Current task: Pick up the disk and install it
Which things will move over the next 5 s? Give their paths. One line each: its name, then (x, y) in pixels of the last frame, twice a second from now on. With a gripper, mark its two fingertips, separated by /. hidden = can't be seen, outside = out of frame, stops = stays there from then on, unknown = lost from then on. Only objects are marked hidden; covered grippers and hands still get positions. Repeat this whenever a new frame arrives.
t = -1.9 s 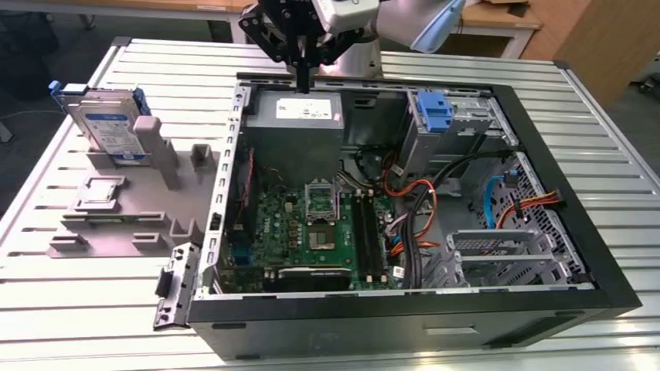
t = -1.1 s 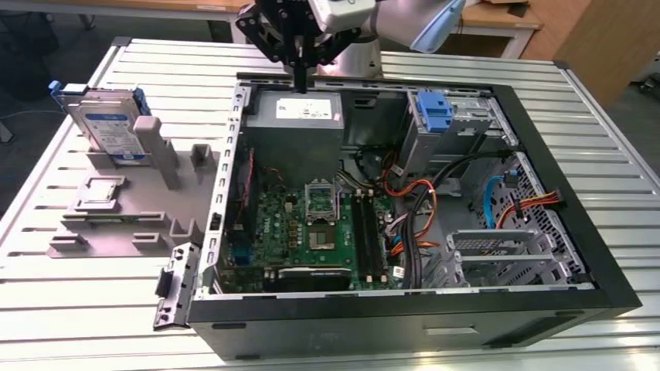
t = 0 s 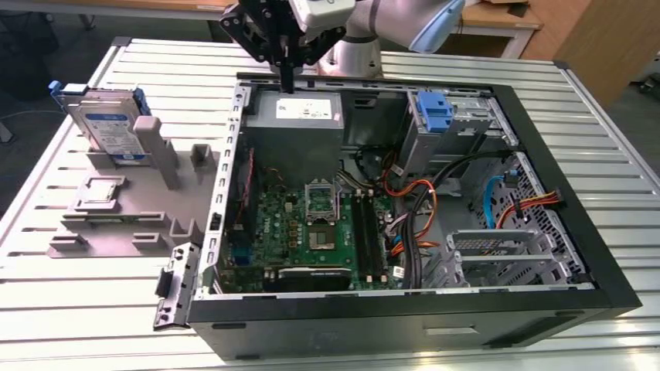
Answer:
gripper: (289, 90)/(289, 90) (285, 90)/(285, 90) (284, 90)/(284, 90) (283, 89)/(283, 89) (278, 88)/(278, 88) (276, 88)/(276, 88) (274, 88)/(274, 88) (272, 87)/(272, 87) (271, 85)/(270, 85) (267, 83)/(267, 83) (263, 83)/(263, 83)

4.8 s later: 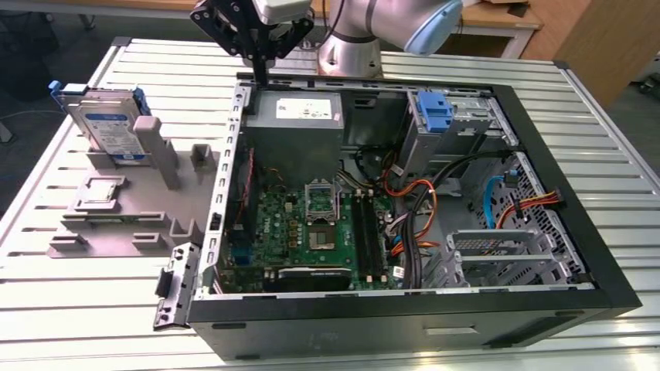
gripper: (265, 83)/(265, 83) (262, 83)/(261, 83) (259, 83)/(258, 83) (256, 83)/(256, 83) (254, 83)/(254, 83) (251, 83)/(251, 83) (249, 83)/(249, 83) (247, 83)/(247, 83) (245, 83)/(244, 83) stops

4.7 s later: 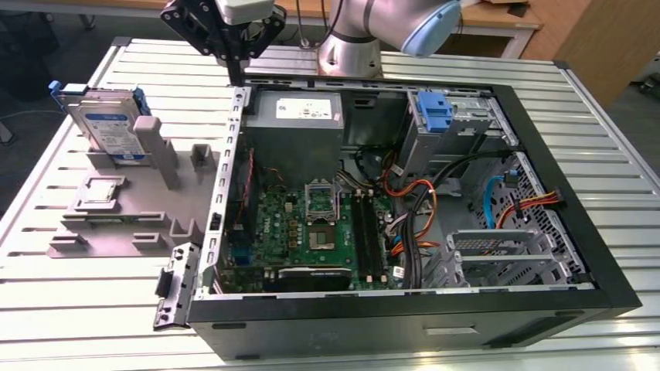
gripper: (241, 83)/(240, 83) (240, 83)/(239, 83) (239, 83)/(239, 83) (238, 84)/(238, 84) (236, 84)/(236, 84) (234, 84)/(234, 84) (232, 84)/(232, 84) (230, 84)/(230, 84) (228, 84)/(228, 84) stops

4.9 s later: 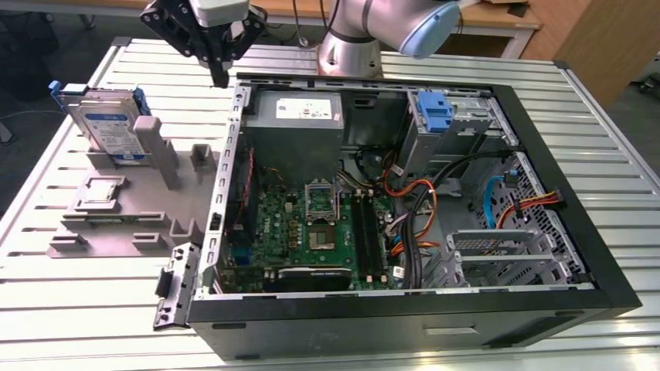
gripper: (224, 85)/(224, 85) (223, 85)/(223, 85) (223, 85)/(223, 85) (222, 85)/(222, 85) (218, 85)/(218, 85) (218, 84)/(217, 84) (218, 83)/(218, 83) (215, 85)/(215, 85) (202, 85)/(202, 85) (187, 85)/(187, 84) (183, 84)/(183, 84)

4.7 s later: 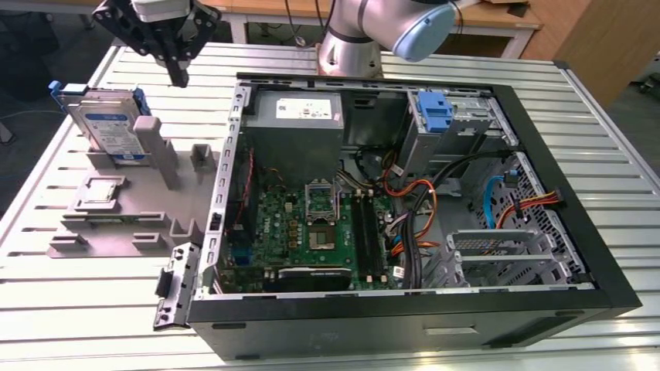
gripper: (184, 84)/(184, 84) (183, 84)/(183, 84) (181, 84)/(181, 84) (179, 84)/(179, 84) (178, 85)/(178, 84) (178, 85)/(178, 84) (176, 84)/(176, 84) (174, 84)/(174, 84) (172, 84)/(172, 84) (171, 84)/(170, 84) (167, 85)/(167, 85)

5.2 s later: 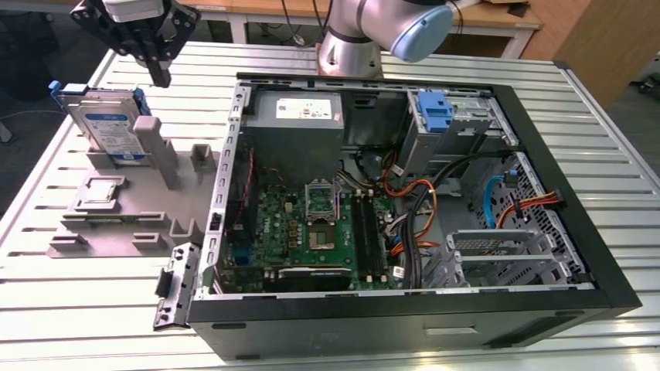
gripper: (166, 85)/(166, 85) (163, 85)/(163, 85) (160, 85)/(160, 85) (158, 85)/(158, 85) (155, 85)/(155, 85) (153, 85)/(152, 85) (150, 85)/(150, 85) (148, 85)/(148, 85) (145, 85)/(145, 85) (140, 84)/(140, 84) (136, 84)/(136, 84)

